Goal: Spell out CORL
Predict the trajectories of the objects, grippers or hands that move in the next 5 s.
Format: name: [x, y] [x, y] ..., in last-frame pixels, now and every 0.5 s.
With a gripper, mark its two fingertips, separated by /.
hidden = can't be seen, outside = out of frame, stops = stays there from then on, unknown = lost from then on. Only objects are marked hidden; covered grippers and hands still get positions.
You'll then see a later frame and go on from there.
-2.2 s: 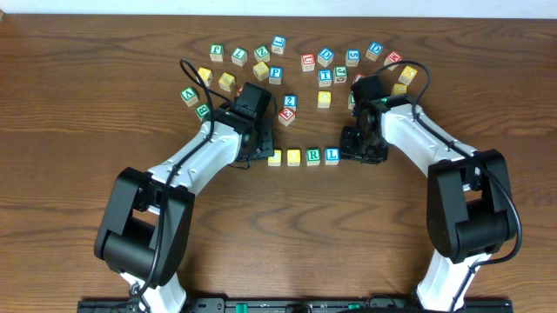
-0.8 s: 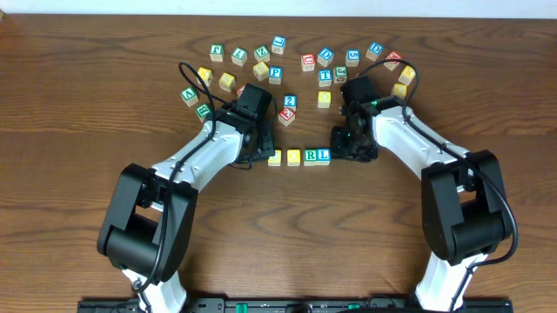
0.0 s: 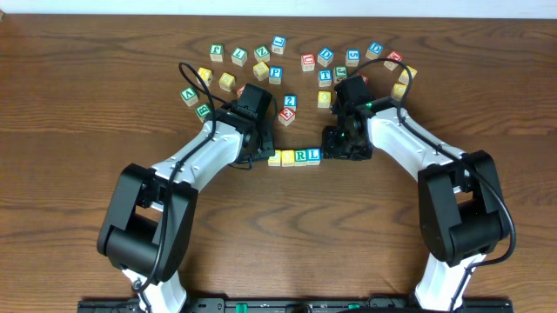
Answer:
robot's left gripper: [255, 151]/[262, 150] [255, 151]/[262, 150] [255, 151]/[262, 150] [255, 151]/[262, 150] [250, 156]/[257, 155] [203, 124]/[211, 122] [156, 123]/[163, 119] [144, 130]/[152, 126] stops
robot's right gripper: [322, 153]/[339, 154] [321, 153]/[337, 154] [320, 154]/[337, 155] [320, 155]/[336, 157] [323, 156]/[341, 159] [336, 142]/[355, 144] [284, 120]/[300, 119] [237, 142]/[247, 140] [245, 147]/[253, 147] [245, 149]/[255, 148] [250, 153]/[259, 152]

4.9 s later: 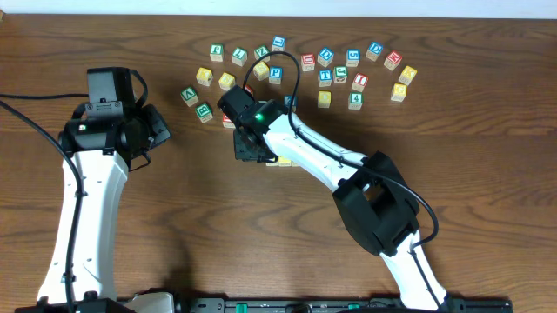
robot's left gripper: [146, 134]/[153, 130] [146, 134]/[153, 130] [146, 134]/[153, 130] [146, 134]/[153, 130] [146, 134]/[153, 130] [146, 134]/[153, 130] [144, 134]/[154, 129] [130, 142]/[169, 122] stops
robot's right gripper: [249, 152]/[258, 151] [252, 155]/[261, 154] [252, 155]/[262, 154] [253, 156]/[263, 155] [257, 152]/[267, 152] [260, 156]/[270, 155] [258, 120]/[278, 118] [346, 67]/[394, 69] [380, 67]/[430, 73] [389, 64]/[442, 65] [427, 132]/[483, 133]

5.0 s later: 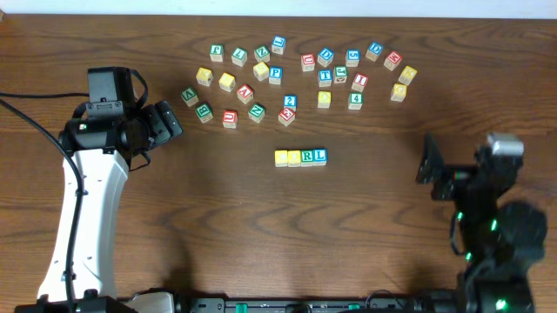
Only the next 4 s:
robot's left gripper: [130, 142]/[170, 122] [130, 142]/[170, 122] [130, 142]/[170, 122] [130, 142]/[170, 123] [102, 119]/[147, 99] [114, 175]/[157, 160] [123, 186]/[166, 174] stops
robot's right gripper: [427, 132]/[483, 133] [406, 173]/[454, 172] [402, 177]/[449, 176] stops

